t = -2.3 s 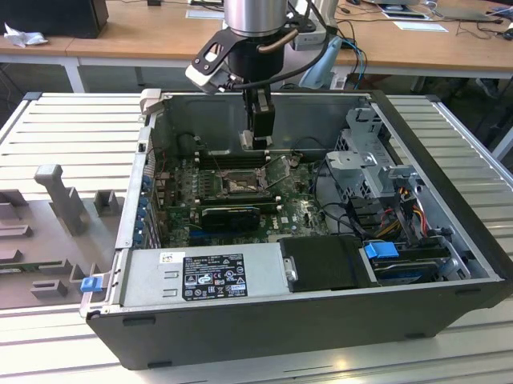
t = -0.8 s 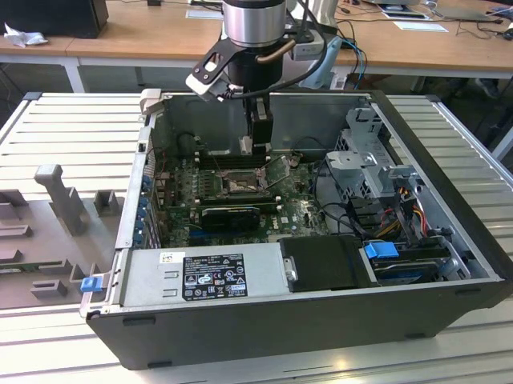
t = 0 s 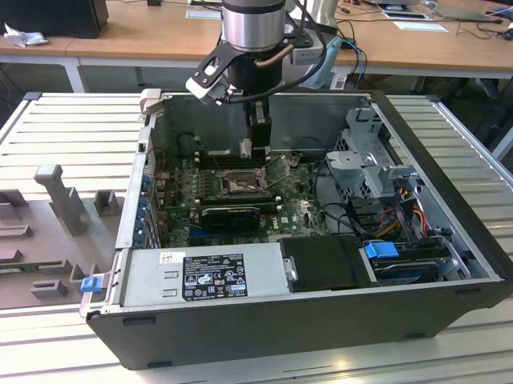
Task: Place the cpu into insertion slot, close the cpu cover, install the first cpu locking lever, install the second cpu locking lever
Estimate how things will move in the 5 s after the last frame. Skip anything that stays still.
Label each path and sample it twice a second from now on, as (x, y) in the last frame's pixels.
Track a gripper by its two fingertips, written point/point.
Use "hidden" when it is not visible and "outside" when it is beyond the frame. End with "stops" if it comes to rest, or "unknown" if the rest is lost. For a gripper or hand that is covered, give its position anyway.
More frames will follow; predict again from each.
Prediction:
silver square cpu: (255, 149) (254, 154) (254, 158) (253, 163) (252, 169) (251, 172) (249, 173) (245, 176) (243, 179) stops
gripper: (258, 158)/(255, 141) (256, 163)/(255, 146) (256, 167)/(254, 151) (255, 174)/(253, 157) (254, 179)/(252, 162) (253, 181)/(251, 164) (250, 183)/(248, 167) (246, 187)/(244, 171) (244, 189)/(242, 173) stops

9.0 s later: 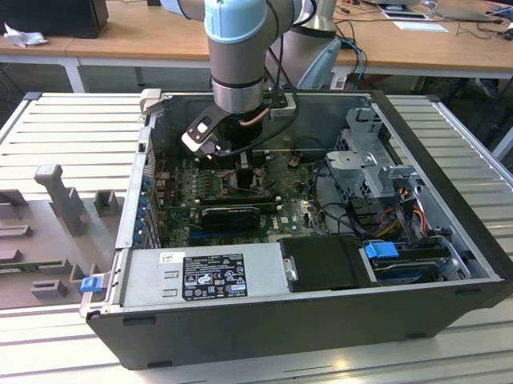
gripper: (244, 190)/(241, 174) (244, 190)/(240, 174) (243, 191)/(239, 175) (244, 191)/(240, 175) (244, 192)/(240, 175) (244, 191)/(239, 172) (244, 188)/(240, 174) (242, 182)/(242, 180) stops

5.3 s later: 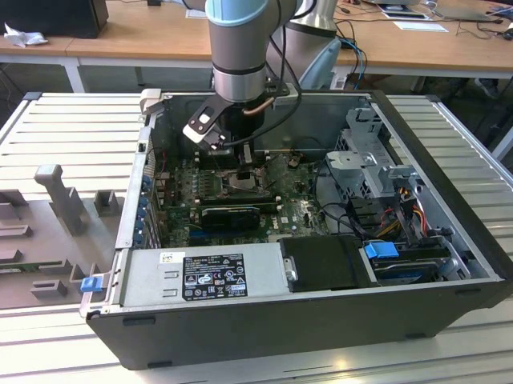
gripper: (244, 178)/(244, 178) (244, 176)/(244, 176) (244, 175)/(244, 175) (244, 172)/(244, 171) (251, 169)/(251, 169) (253, 166)/(253, 165) (258, 162)/(258, 162) (267, 162)/(267, 161) (276, 162)/(276, 162) (289, 162)/(288, 162) (297, 165)/(297, 165)

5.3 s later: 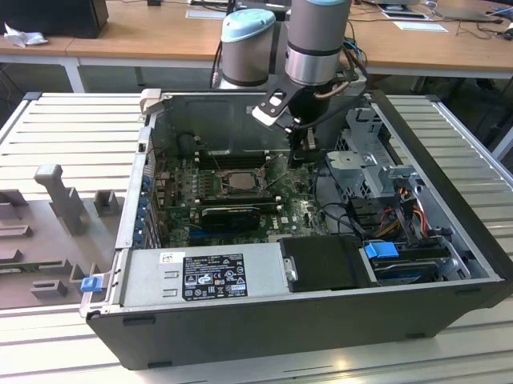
metal cpu socket cover: (275, 171) (266, 170) (259, 171) (252, 175) (245, 179) stops
gripper: (295, 166)/(295, 166) (277, 167)/(277, 167) (271, 167)/(271, 167) (269, 167)/(269, 167) (268, 167)/(268, 167) (262, 169)/(262, 169) (253, 172)/(253, 172) (249, 172)/(249, 172) (248, 171)/(248, 171) (248, 167)/(248, 167) (248, 161)/(248, 161)

